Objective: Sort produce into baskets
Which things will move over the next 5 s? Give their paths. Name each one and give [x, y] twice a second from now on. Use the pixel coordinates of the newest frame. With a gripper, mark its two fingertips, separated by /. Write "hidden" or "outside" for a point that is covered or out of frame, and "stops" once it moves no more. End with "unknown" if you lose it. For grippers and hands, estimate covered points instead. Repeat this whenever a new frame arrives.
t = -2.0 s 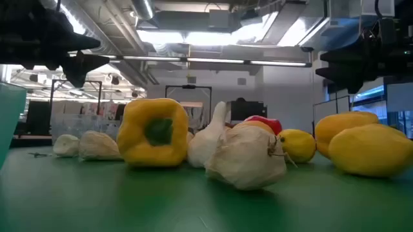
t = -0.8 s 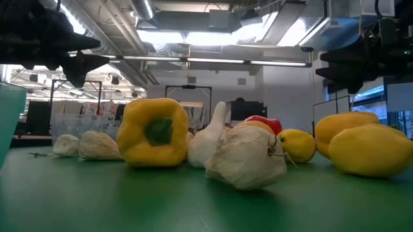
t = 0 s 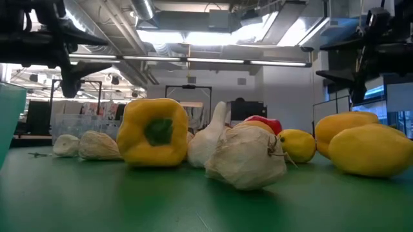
robot's left gripper: [111, 66]/[109, 46] [113, 61]/[112, 42] outside [159, 61]/[164, 51] [149, 83]/[154, 72] [141, 113]/[148, 107] [149, 126]/[160, 121] [134, 101]/[152, 96] [127, 103]/[154, 98] [133, 116]/[162, 113] [133, 124]/[162, 120]
robot's right gripper: [321, 45]/[319, 70] [321, 46]/[319, 70] [319, 50]/[319, 73] [319, 56]/[320, 77] stops

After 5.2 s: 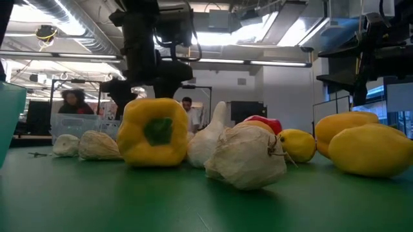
green bell pepper: hidden hidden hidden hidden [88, 5] [26, 1] hidden [102, 64] [102, 89] [108, 95] [103, 102]
robot's left gripper: [134, 129]/[163, 125] [139, 134]/[167, 130] [143, 124]/[169, 117] [141, 86]/[163, 68] [82, 20]/outside outside outside [110, 71]/[133, 64] [87, 81]/[108, 86] [96, 93]/[117, 94] [92, 103]/[113, 106]

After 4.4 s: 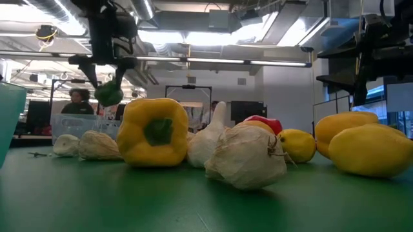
green bell pepper: [108, 94] [104, 101] [100, 108] [102, 118] [105, 128] stops
robot's left gripper: [98, 89]/[119, 90] [93, 103]/[114, 106] [91, 104]/[112, 105] [88, 104]/[111, 105] [88, 104]/[113, 106] [159, 97]/[176, 89] [180, 68]/[174, 37] [168, 37]/[110, 19] [185, 72]/[126, 70] [180, 87]/[116, 87] [183, 108]/[118, 109]

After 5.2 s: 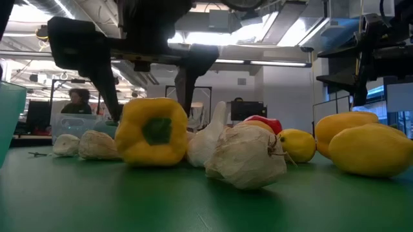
yellow bell pepper: [151, 132] [154, 132] [159, 120] [168, 97] [177, 73] [157, 81] [129, 80] [116, 82] [110, 92] [104, 101] [109, 102]
robot's left gripper: [182, 116]/[115, 118] [182, 126]/[116, 128] [173, 127]/[118, 125] [184, 98]/[149, 88] [184, 70]/[181, 54] [145, 85]/[161, 82] [121, 77]/[139, 78] [98, 78]/[118, 81] [91, 92]/[112, 96] [93, 104]/[114, 102] [100, 102]/[120, 100]

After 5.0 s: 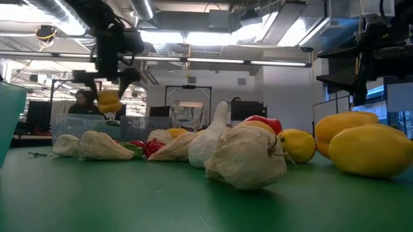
yellow bell pepper: [109, 102] [132, 101] [108, 104] [96, 105] [94, 111] [96, 119] [98, 128] stops
robot's left gripper: [100, 102]/[120, 100] [123, 100]/[142, 99] [92, 102]/[116, 105] [85, 103]/[108, 108] [87, 107]/[111, 111] [84, 118]/[108, 122] [86, 118]/[113, 122] [95, 106]/[121, 107] [97, 88]/[123, 79] [71, 122]/[100, 122] [71, 124]/[100, 125]

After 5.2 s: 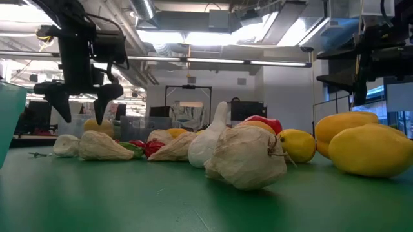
orange-yellow citrus fruit: [176, 139] [176, 139] [176, 139] [176, 139] [176, 139] [177, 139] [179, 139] [181, 133] [186, 119] [190, 104] [190, 86]
robot's left gripper: [71, 123]/[100, 124] [81, 117]/[108, 114] [157, 71]/[170, 53] [180, 104]/[193, 99] [182, 118]/[193, 119] [180, 132]/[189, 136] [171, 140]/[180, 144] [170, 141]/[181, 142] [174, 139]/[184, 138] [179, 111]/[191, 105] [176, 104]/[184, 93]

